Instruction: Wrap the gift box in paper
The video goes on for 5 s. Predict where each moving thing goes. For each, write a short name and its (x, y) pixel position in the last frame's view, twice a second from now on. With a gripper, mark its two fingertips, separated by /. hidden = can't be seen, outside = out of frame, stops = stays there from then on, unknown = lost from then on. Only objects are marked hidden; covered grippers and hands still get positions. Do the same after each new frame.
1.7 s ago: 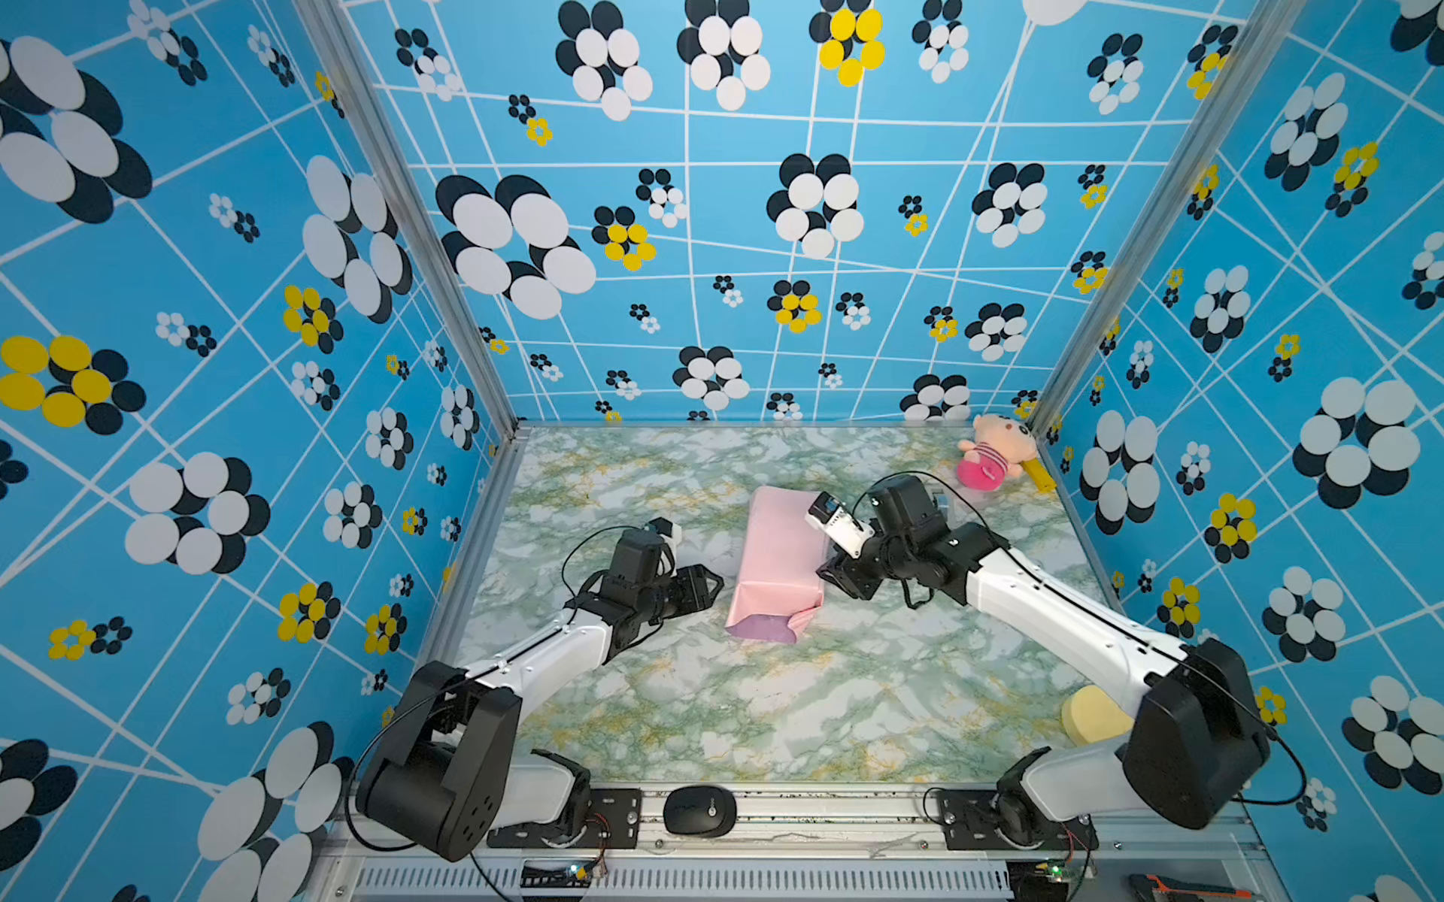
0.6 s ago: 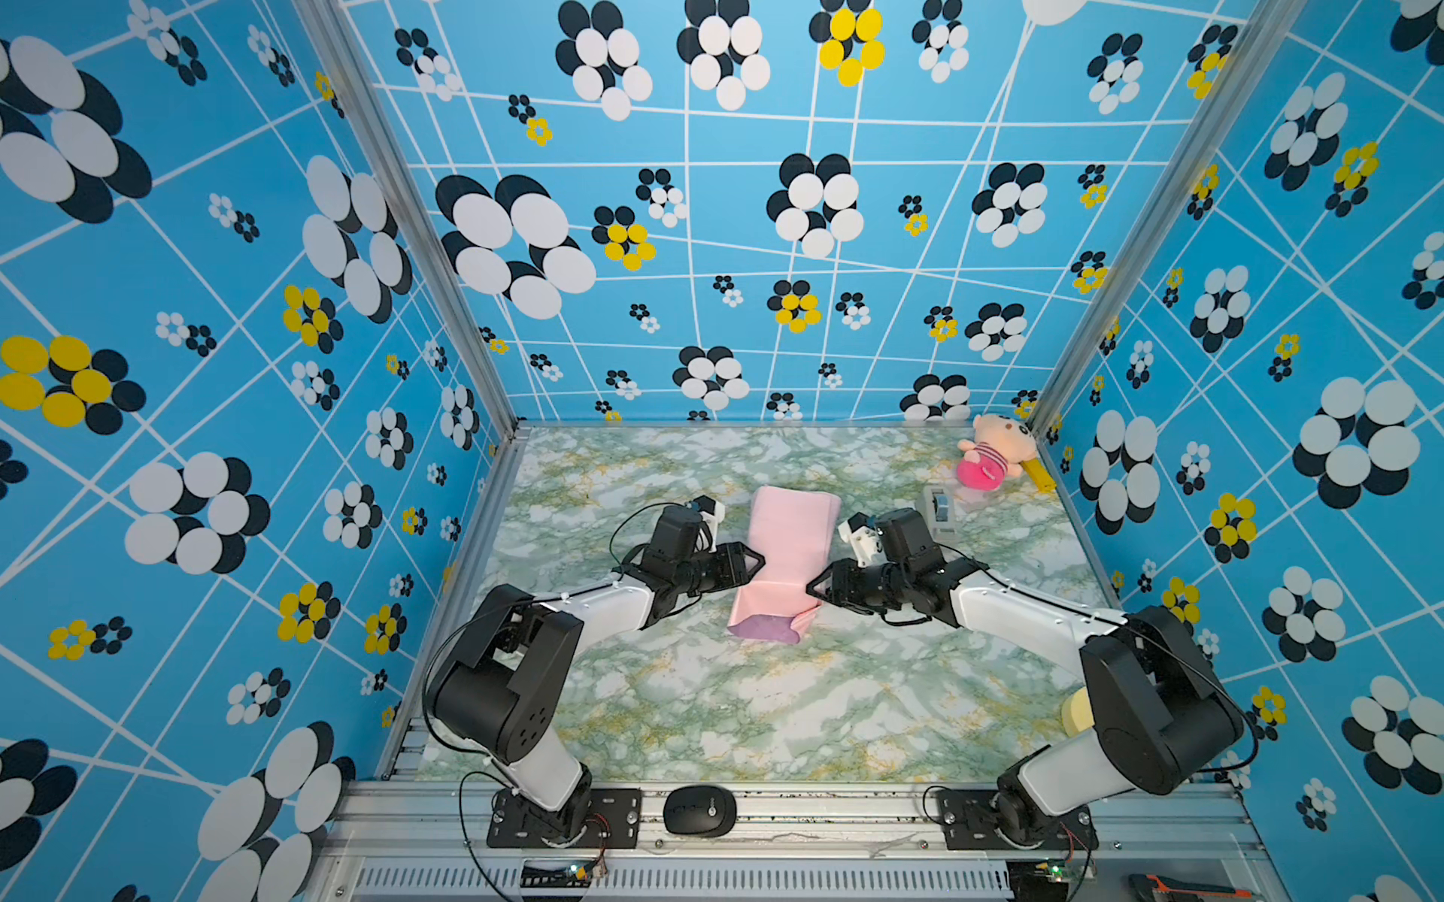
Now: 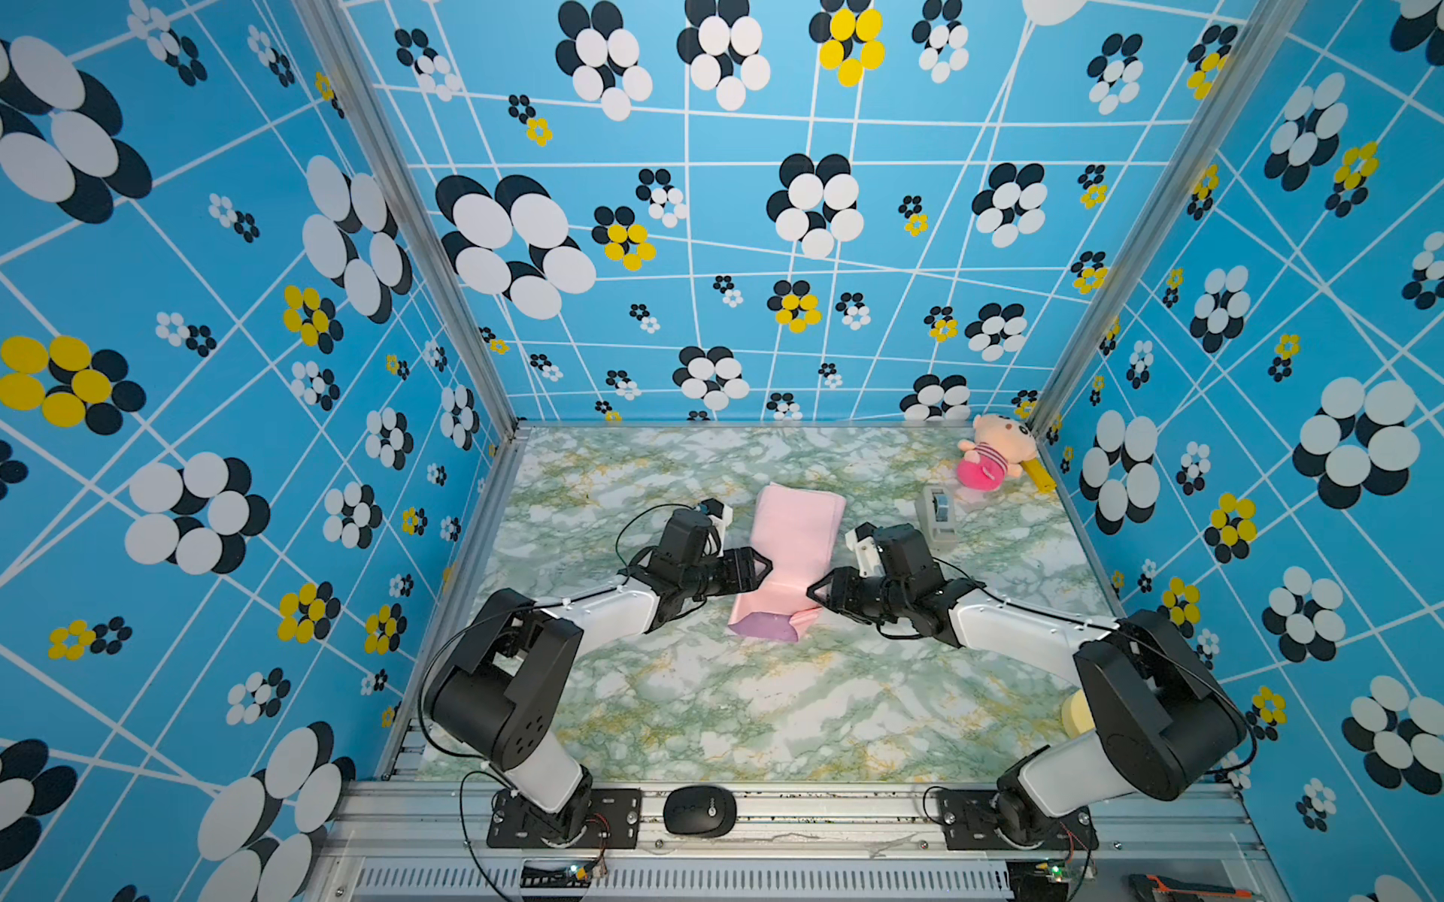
robot's left gripper: (742, 569)/(771, 565) (786, 542)/(808, 587) (791, 553)/(799, 589) (792, 549)/(801, 577) (797, 556)/(807, 581) (777, 525)/(804, 559) (717, 546)/(753, 543) (762, 571)/(793, 566) (752, 547)/(785, 553) (791, 535)/(811, 570) (794, 550)/(807, 577)
robot's right gripper: (809, 592)/(825, 599) (839, 595)/(856, 605) (843, 612)/(852, 619) (825, 592)/(830, 596) (816, 584)/(820, 587) (819, 586)/(823, 589) (820, 586)/(824, 589) (828, 588)/(833, 591) stops

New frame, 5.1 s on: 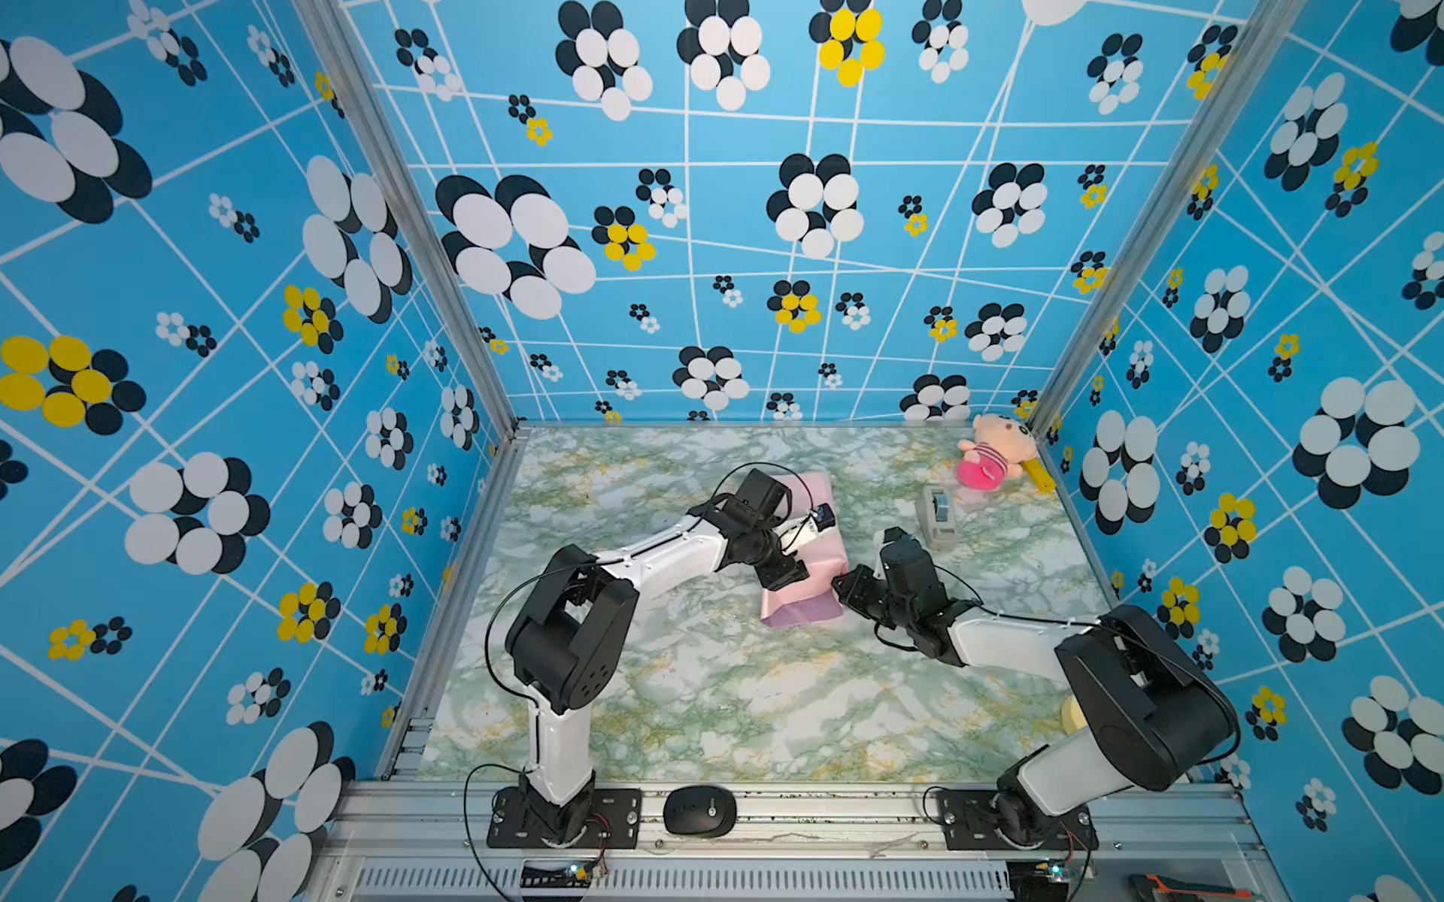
robot's right gripper: (833, 581)/(837, 583) (824, 584)/(829, 588) (852, 572)/(868, 585) (861, 571)/(874, 583) (852, 580)/(863, 590) (830, 584)/(836, 589) (823, 581)/(826, 583) (821, 581)/(822, 581) (810, 581)/(810, 581) (815, 595)/(815, 595) (827, 591)/(828, 593)

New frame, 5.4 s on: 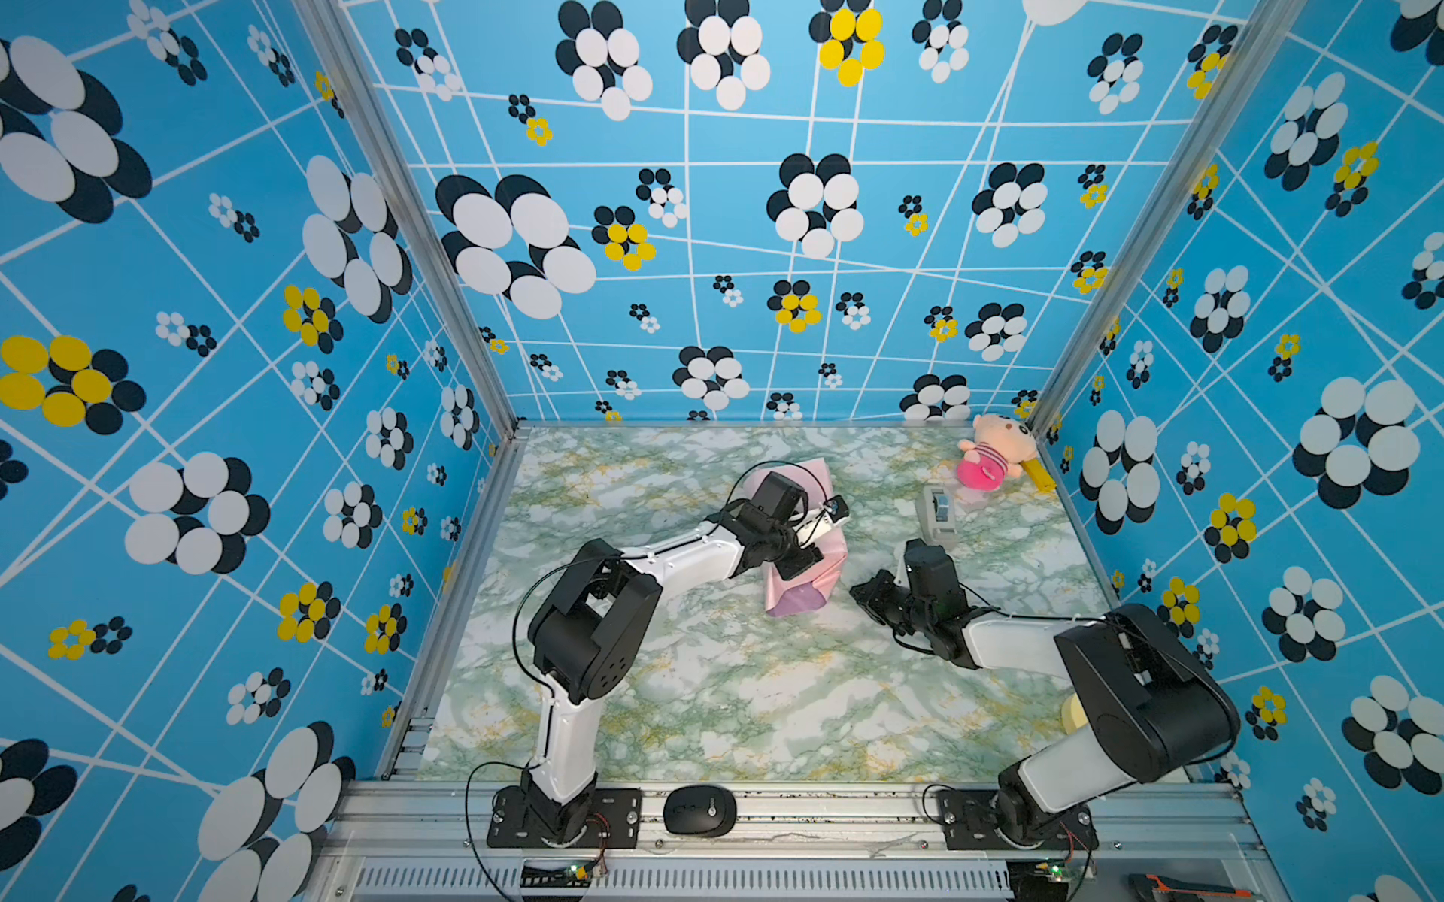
robot's right gripper: (852, 590)/(852, 591) (840, 581)/(840, 581) (837, 581)/(837, 582) (831, 580)/(831, 580) (830, 577)/(831, 577) (828, 578)/(828, 578) (824, 584)/(824, 584) (823, 594)/(823, 594) stops

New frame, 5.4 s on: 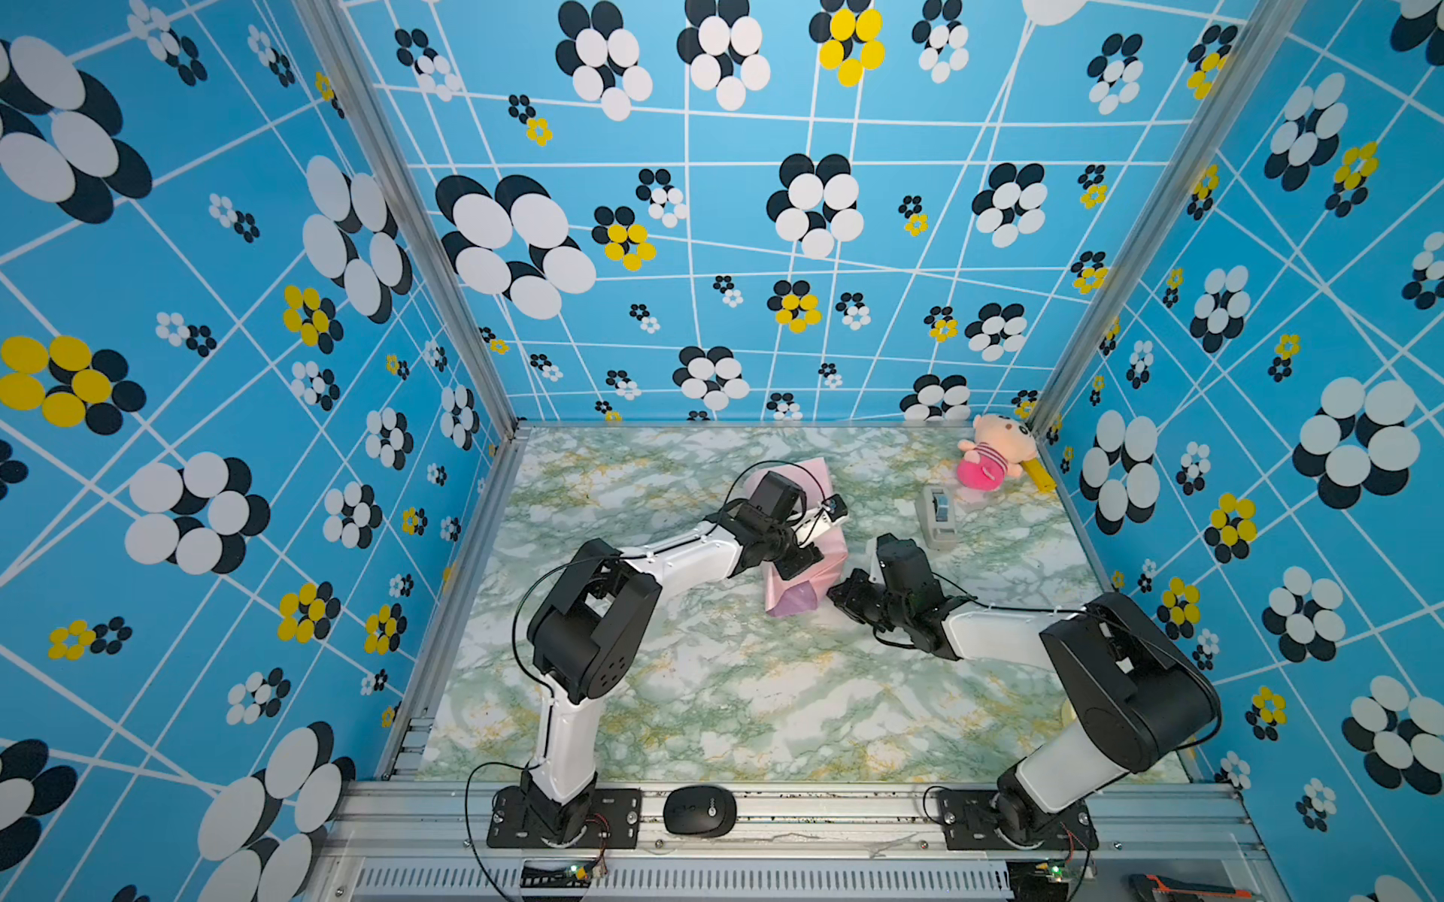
robot's left gripper: (809, 537)/(821, 559) (809, 537)/(821, 559) (808, 536)/(820, 557) (808, 536)/(820, 557) (808, 535)/(821, 557) (750, 502)/(782, 518) (735, 535)/(764, 531) (770, 530)/(797, 528) (735, 555)/(759, 552) (744, 574)/(766, 576) (749, 575)/(768, 580)
robot's right gripper: (829, 592)/(830, 592) (833, 574)/(833, 574) (828, 576)/(828, 576) (821, 589)/(821, 589) (819, 606)/(819, 606) (838, 511)/(865, 520) (816, 530)/(843, 539) (815, 562)/(840, 573) (820, 546)/(845, 525) (829, 572)/(830, 537) (835, 583)/(829, 548)

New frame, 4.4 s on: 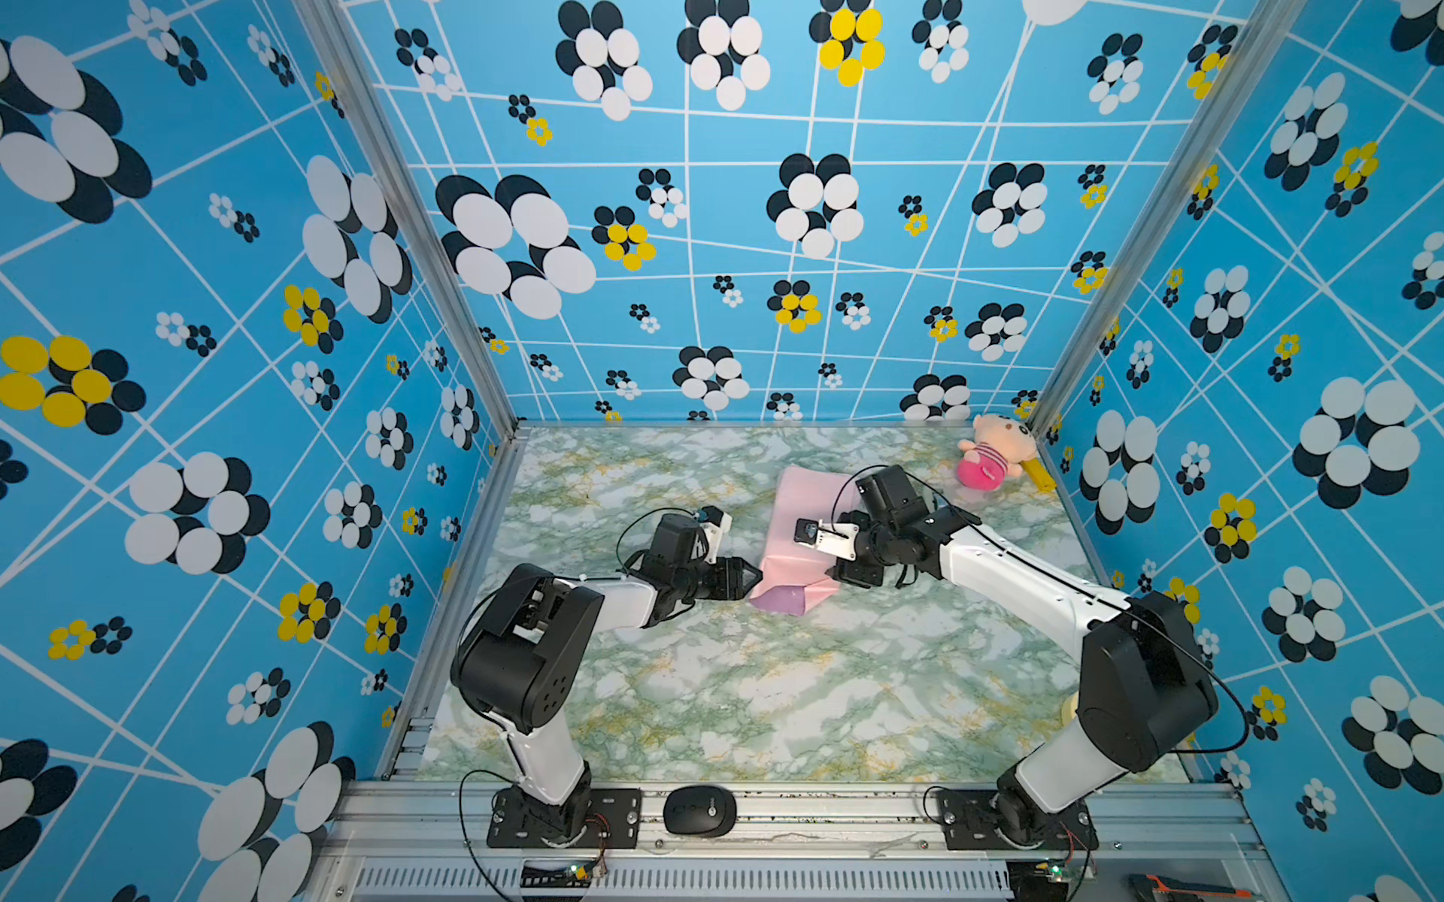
robot's left gripper: (740, 575)/(762, 576) (748, 577)/(767, 582) (752, 575)/(769, 582) (767, 573)/(777, 579) (782, 577)/(793, 583) (778, 573)/(790, 578) (745, 577)/(755, 579) (739, 566)/(748, 568) (763, 572)/(766, 573) (777, 579)/(780, 580) (787, 575)/(791, 576)

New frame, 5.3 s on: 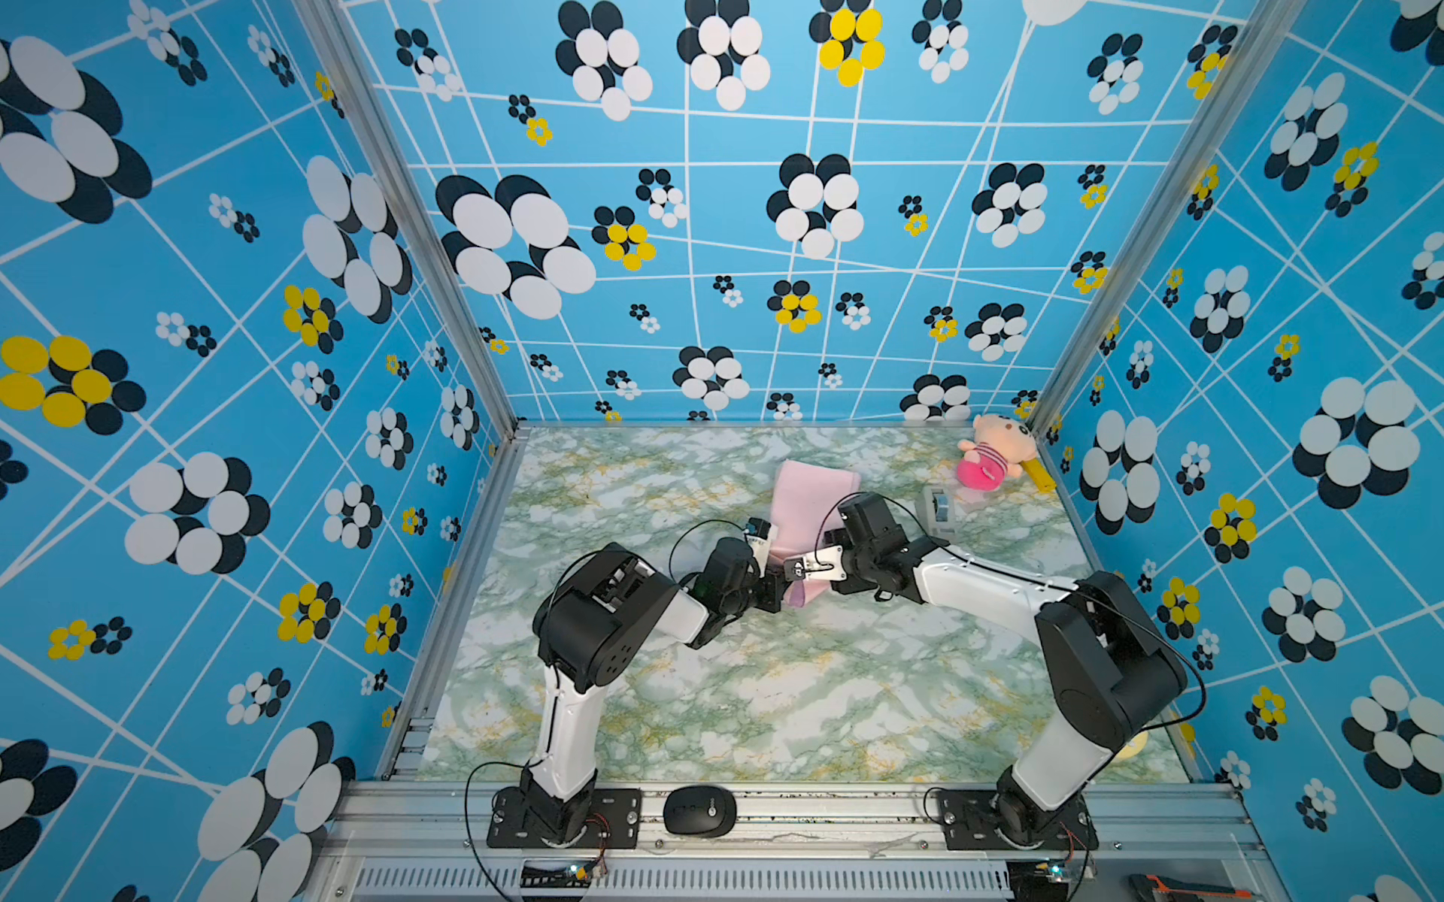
robot's left gripper: (789, 575)/(794, 576) (790, 579)/(797, 581) (796, 594)/(801, 596) (766, 589)/(775, 591) (763, 577)/(767, 578) (787, 565)/(789, 565) (790, 569)/(793, 569) (779, 577)/(782, 577) (787, 592)/(789, 592) (767, 589)/(788, 592) (748, 494)/(780, 491)
robot's right gripper: (830, 570)/(826, 542) (830, 570)/(827, 542) (830, 570)/(827, 542) (830, 570)/(827, 542) (830, 569)/(827, 542) (831, 570)/(827, 543) (831, 570)/(828, 544) (831, 570)/(828, 544) (831, 570)/(828, 544) (828, 579)/(826, 547) (862, 511)/(896, 497)

